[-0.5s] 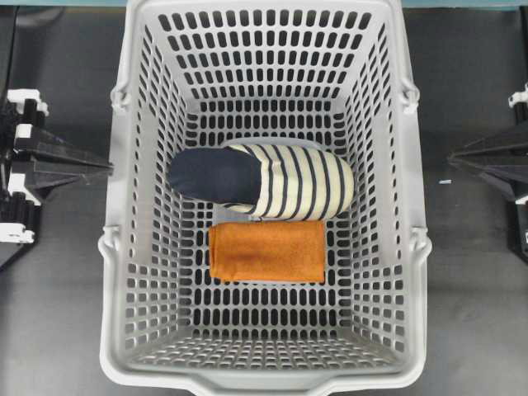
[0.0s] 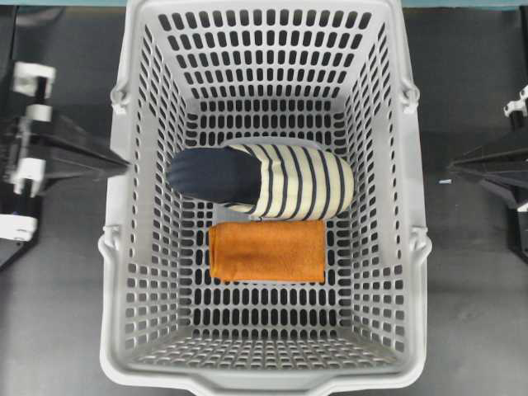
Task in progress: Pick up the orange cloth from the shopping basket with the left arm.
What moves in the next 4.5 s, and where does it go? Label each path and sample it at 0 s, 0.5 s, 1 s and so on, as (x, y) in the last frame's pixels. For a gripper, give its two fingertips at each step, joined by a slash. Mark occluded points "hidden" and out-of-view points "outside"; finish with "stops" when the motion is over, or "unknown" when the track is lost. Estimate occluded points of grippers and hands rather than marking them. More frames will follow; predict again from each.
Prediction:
orange cloth: (266, 252) (266, 252) (266, 252) (266, 251) (266, 251) (266, 251) (268, 241) (269, 228) (271, 217) (271, 212)
left gripper: (130, 163)/(128, 169) (190, 175)/(186, 212) (250, 186)/(243, 255) (262, 199)/(256, 258) (261, 214)/(257, 251) (261, 228)/(259, 244) (259, 219)/(257, 231) (256, 204)/(254, 217) (254, 191)/(252, 205) (254, 186)/(252, 200)

